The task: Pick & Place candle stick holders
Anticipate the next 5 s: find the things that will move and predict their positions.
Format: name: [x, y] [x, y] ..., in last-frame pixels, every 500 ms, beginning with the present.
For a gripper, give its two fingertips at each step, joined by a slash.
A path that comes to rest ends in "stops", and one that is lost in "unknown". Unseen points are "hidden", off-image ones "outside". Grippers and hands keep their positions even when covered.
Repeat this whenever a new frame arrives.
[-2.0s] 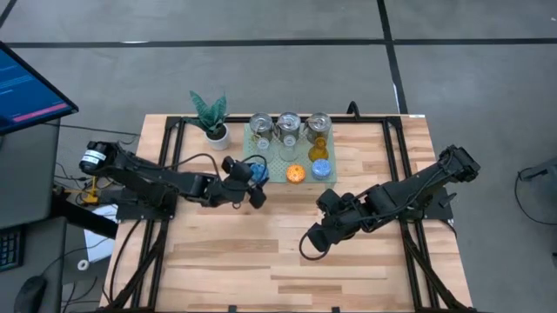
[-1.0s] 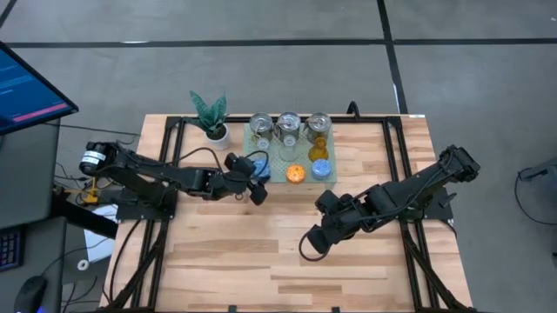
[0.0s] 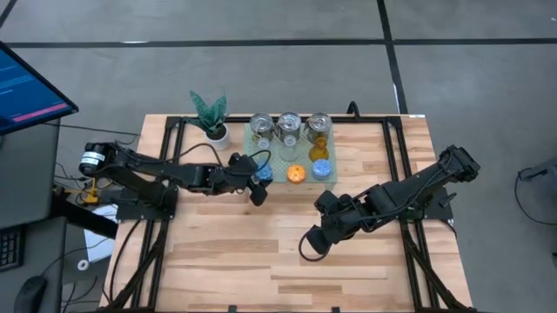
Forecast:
left gripper: [272, 180]/[258, 165] [269, 178]/[255, 163] [268, 178]/[254, 163] [268, 178]/[255, 162] [269, 178]/[256, 162] [269, 178]/[257, 161] [256, 186]/[249, 175] [242, 193]/[241, 191] stops
right gripper: [326, 226]/[325, 223] [326, 226]/[324, 223] [324, 226]/[322, 223] [324, 226]/[322, 223] [323, 226]/[321, 223] [323, 226]/[321, 223] [316, 214]/[315, 211] [309, 202]/[308, 198] [301, 194]/[300, 191] [296, 189]/[295, 186] [298, 188]/[297, 185]

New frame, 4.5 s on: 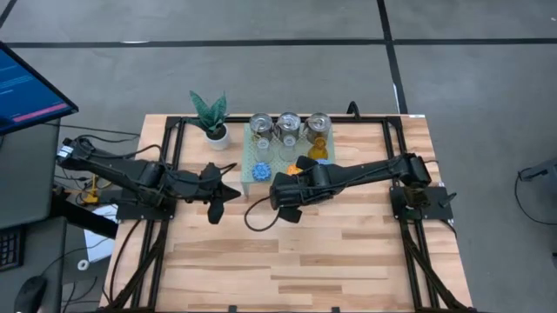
left gripper: [241, 194]/[240, 192] [241, 194]/[240, 192] [241, 194]/[240, 192] [241, 194]/[240, 192] [241, 194]/[240, 192] [241, 194]/[240, 192] [241, 194]/[240, 192] [239, 191]/[238, 189] [217, 174]/[217, 172] [160, 157]/[160, 154] [181, 172]/[181, 170]
right gripper: [296, 189]/[295, 185] [298, 188]/[297, 184] [300, 187]/[299, 184] [299, 186]/[299, 183] [296, 186]/[296, 183] [297, 188]/[297, 184] [294, 183]/[294, 180] [292, 175]/[292, 172] [304, 153]/[304, 151] [350, 137]/[350, 135] [357, 154]/[357, 152]

